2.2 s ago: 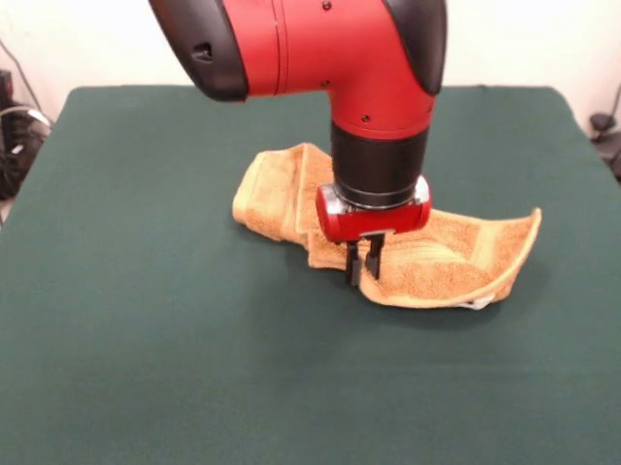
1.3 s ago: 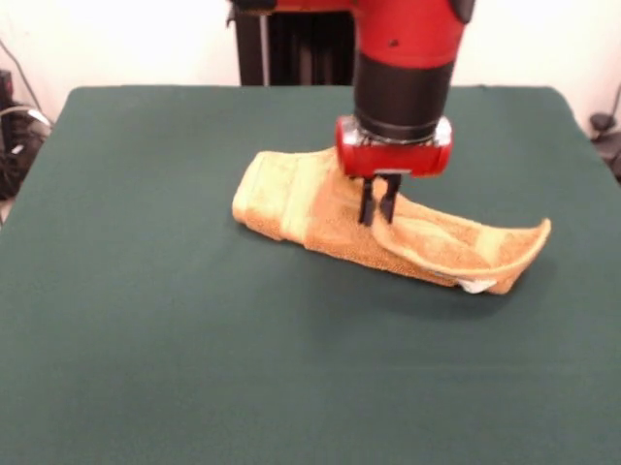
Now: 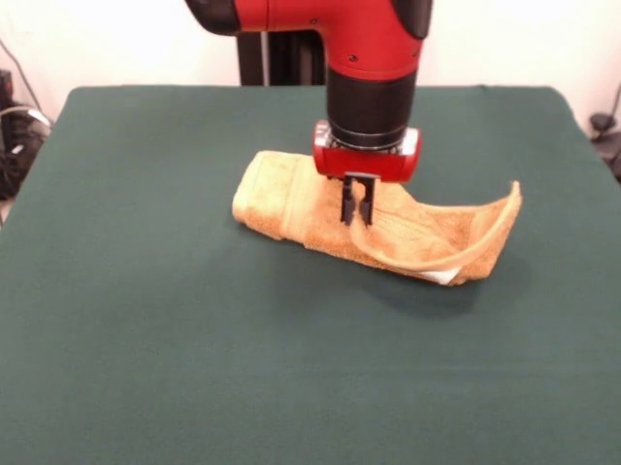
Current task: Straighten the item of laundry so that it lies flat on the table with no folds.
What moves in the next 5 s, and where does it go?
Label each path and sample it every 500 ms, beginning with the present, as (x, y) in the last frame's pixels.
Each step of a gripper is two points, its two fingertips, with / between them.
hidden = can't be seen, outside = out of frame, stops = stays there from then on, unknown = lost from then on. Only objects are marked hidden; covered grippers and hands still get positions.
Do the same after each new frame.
orange towel: (371, 219) (370, 219) (373, 219) (376, 221) (378, 225) (383, 232) (384, 236) stops
gripper: (360, 218)/(360, 218) (357, 216)/(357, 216) (362, 215)/(361, 215) (366, 231)/(366, 231) (357, 244)/(357, 244) (375, 266)/(375, 266) (381, 279)/(381, 279) (381, 290)/(381, 290) stops

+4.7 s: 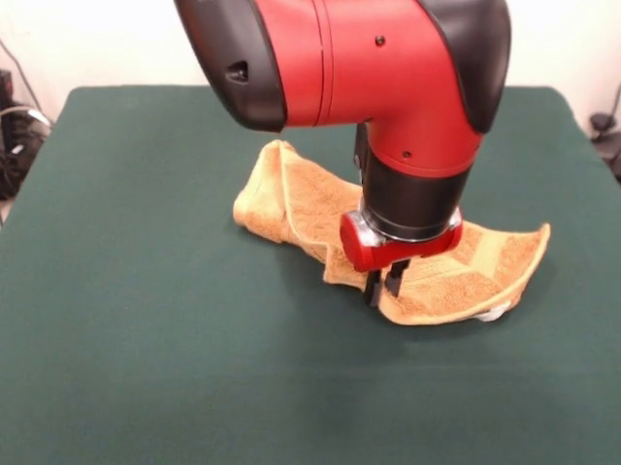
orange towel: (385, 240) (385, 239) (386, 243) (378, 248) (363, 267) (362, 274) (355, 283) (353, 287) (353, 289) stops
gripper: (385, 295)/(385, 295) (384, 286)/(384, 286) (391, 287)/(391, 287) (395, 298)/(395, 298) (402, 329)/(402, 329) (403, 346)/(403, 346) (418, 354)/(418, 354) (443, 361)/(443, 361) (442, 362)/(442, 362) (439, 369)/(439, 369) (438, 377)/(438, 377)

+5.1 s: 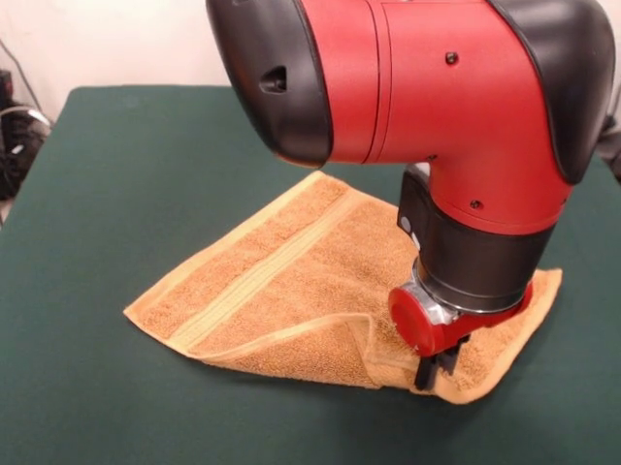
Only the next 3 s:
orange towel: (354, 294) (350, 298) (349, 299) (351, 305) (352, 318) stops
gripper: (438, 377)/(438, 377) (459, 368)/(421, 386) (459, 368)/(420, 386) (469, 369)/(431, 387) (515, 382)/(476, 401) (520, 388)/(479, 406) (482, 334)/(436, 345)

